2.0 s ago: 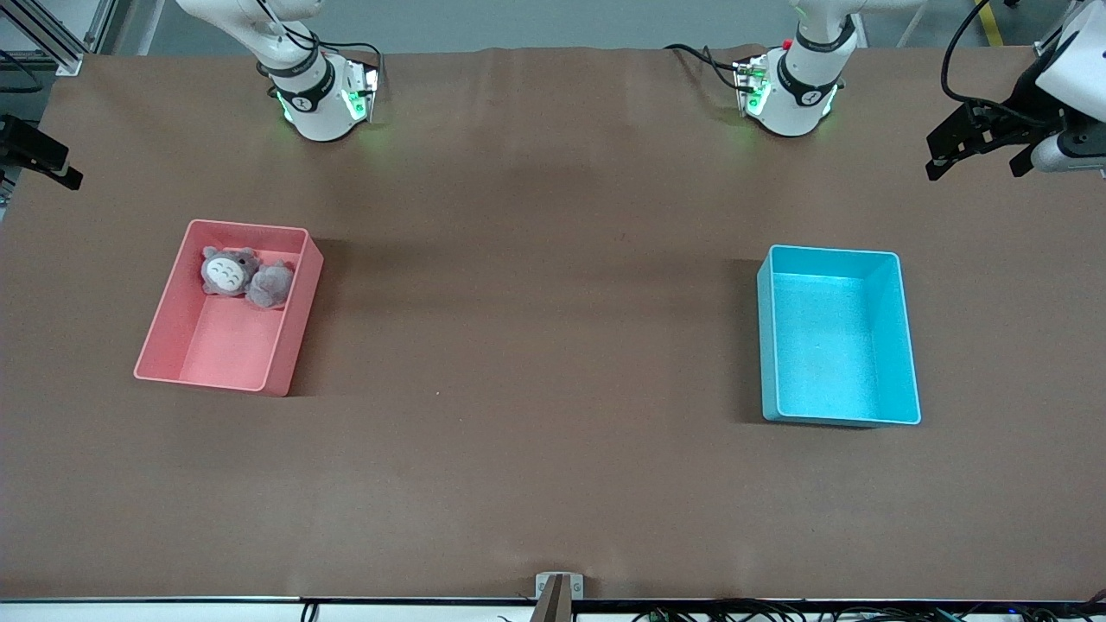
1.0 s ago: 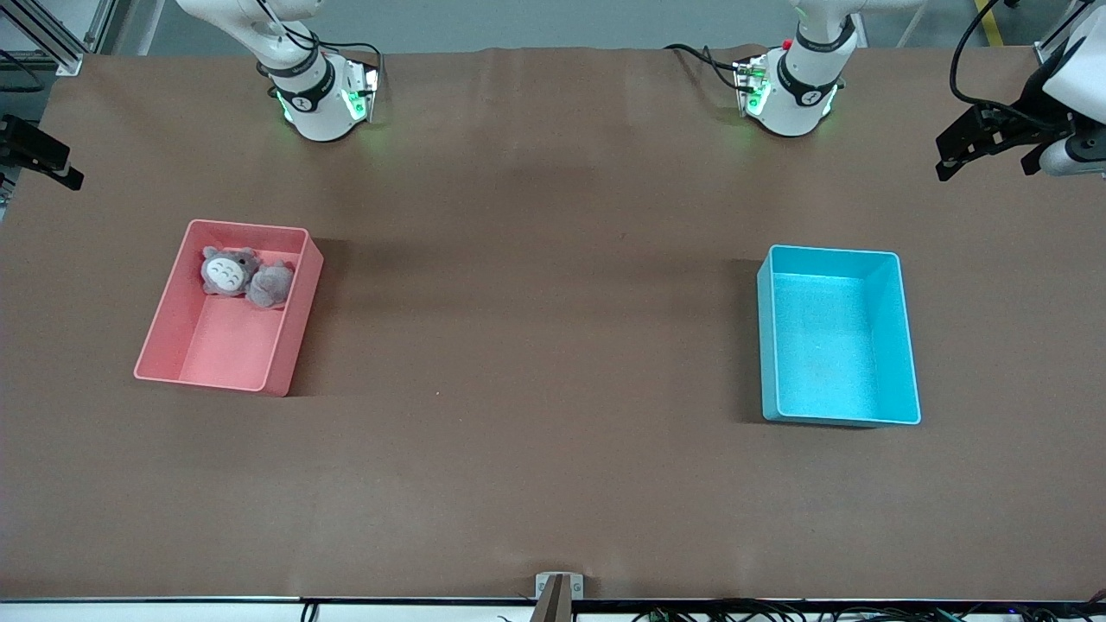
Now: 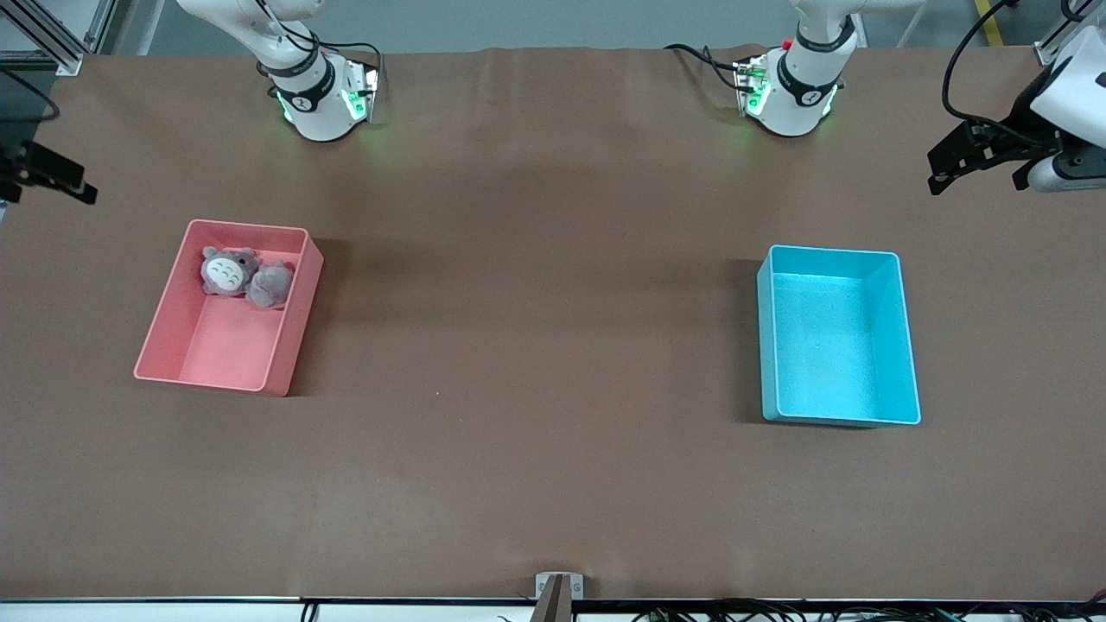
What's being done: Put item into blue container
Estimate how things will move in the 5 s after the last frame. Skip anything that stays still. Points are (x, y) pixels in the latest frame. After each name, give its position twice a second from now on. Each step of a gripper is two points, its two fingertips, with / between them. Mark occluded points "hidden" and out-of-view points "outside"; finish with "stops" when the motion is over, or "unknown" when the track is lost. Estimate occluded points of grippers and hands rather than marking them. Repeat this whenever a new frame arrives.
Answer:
grey plush toy with white face: (228, 271) (228, 271) (228, 271) (228, 271) (228, 271) (229, 271) (225, 270) (190, 263) (273, 284) (396, 312) (513, 340)
robot's left gripper: (934, 190)/(1011, 185) (918, 214)/(993, 209) (914, 221)/(987, 217) (909, 226)/(981, 222) (906, 234)/(977, 230) (904, 236)/(974, 232) (899, 240)/(968, 236) (895, 240)/(963, 236) (898, 240)/(965, 236) (894, 243)/(959, 237) (853, 273)/(903, 266)
robot's right gripper: (24, 198)/(94, 199) (101, 275)/(156, 280) (155, 280)/(201, 286) (187, 273)/(231, 279) (189, 268)/(232, 275) (205, 267)/(237, 273) (220, 266)/(227, 268) (164, 259)/(172, 261) (253, 277)/(260, 281) (407, 314)/(412, 319) (512, 331)/(516, 336)

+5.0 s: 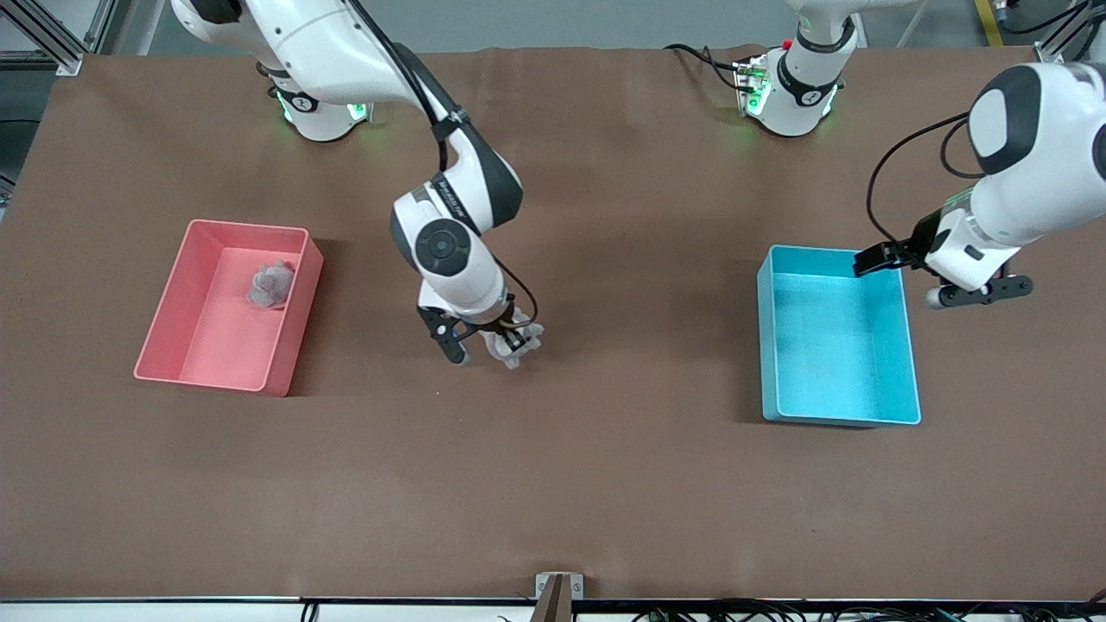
grey plush toy with white face: (512, 339) (530, 354) (527, 354) (527, 354) (527, 354) (526, 356) (549, 366) (659, 365) (776, 350) (832, 346) (873, 345)
plain grey plush toy: (270, 285) (270, 285) (270, 285) (270, 285) (270, 285) (270, 285) (270, 285) (269, 285) (285, 286) (332, 288) (398, 297)
robot's left gripper: (859, 272)/(911, 264) (779, 296)/(822, 282) (677, 322)/(715, 297) (564, 347)/(591, 311) (526, 358)/(545, 323) (516, 364)/(532, 334) (535, 371)/(539, 363) (648, 372)/(653, 366) (808, 347)/(814, 342) (887, 339)/(894, 336) (872, 353)/(902, 335)
robot's right gripper: (507, 330)/(511, 336) (524, 337)/(535, 354) (439, 334)/(475, 367) (255, 321)/(302, 343) (209, 308)/(252, 322) (232, 287)/(272, 301) (244, 280)/(283, 293) (260, 284)/(280, 291) (241, 282)/(250, 285) (229, 275)/(240, 280) (390, 298)/(399, 304)

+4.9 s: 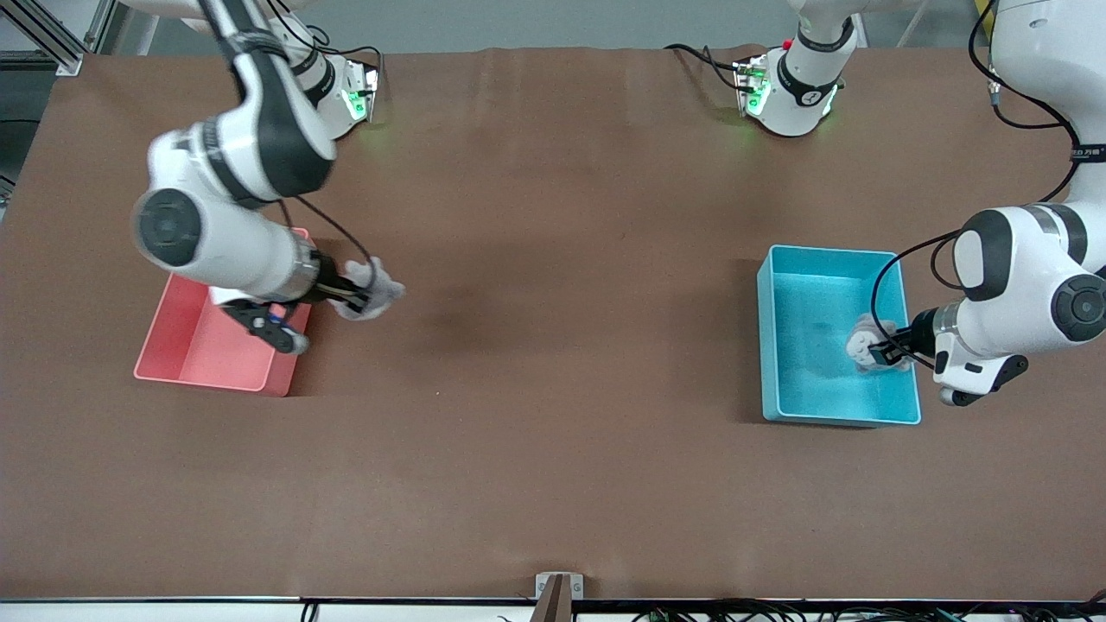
plain grey plush toy: (368, 290) (509, 323) (534, 342) (537, 346) (537, 346) (536, 347) (532, 349) (567, 371) (695, 362) (749, 366) (778, 376)
robot's left gripper: (875, 351)/(898, 337) (842, 357)/(884, 332) (750, 345)/(788, 314) (670, 342)/(702, 307) (588, 357)/(608, 317) (528, 357)/(541, 317) (525, 361)/(534, 333) (550, 375)/(556, 364) (683, 364)/(695, 354) (832, 341)/(845, 335) (867, 341)/(896, 327)
robot's right gripper: (355, 290)/(365, 296) (501, 318)/(508, 326) (532, 343)/(537, 351) (514, 340)/(537, 364) (377, 352)/(423, 377) (203, 350)/(258, 358) (114, 312)/(174, 318) (63, 302)/(124, 307) (49, 306)/(115, 309) (62, 284)/(125, 287) (55, 255)/(119, 257)

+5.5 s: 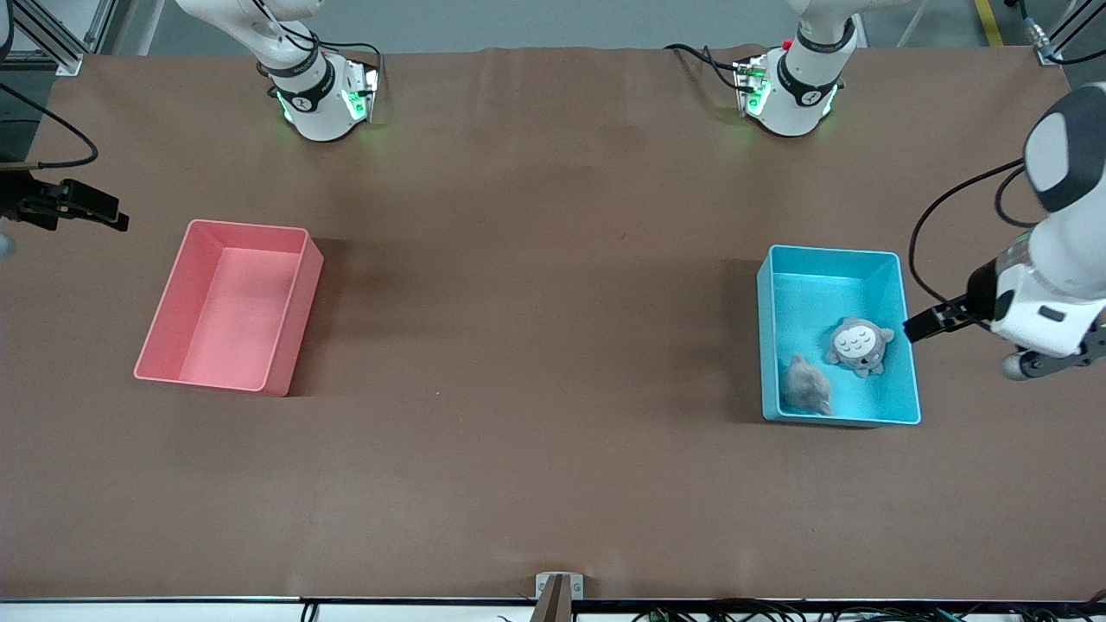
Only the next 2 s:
robot's left gripper: (914, 336)/(973, 315) (919, 295)/(988, 277) (948, 213)/(1031, 208) (956, 167)/(1035, 163) (941, 168)/(1019, 166)
robot's right gripper: (60, 223)/(124, 224) (45, 209)/(112, 210) (33, 198)/(101, 198) (36, 191)/(104, 191) (43, 189)/(111, 189)

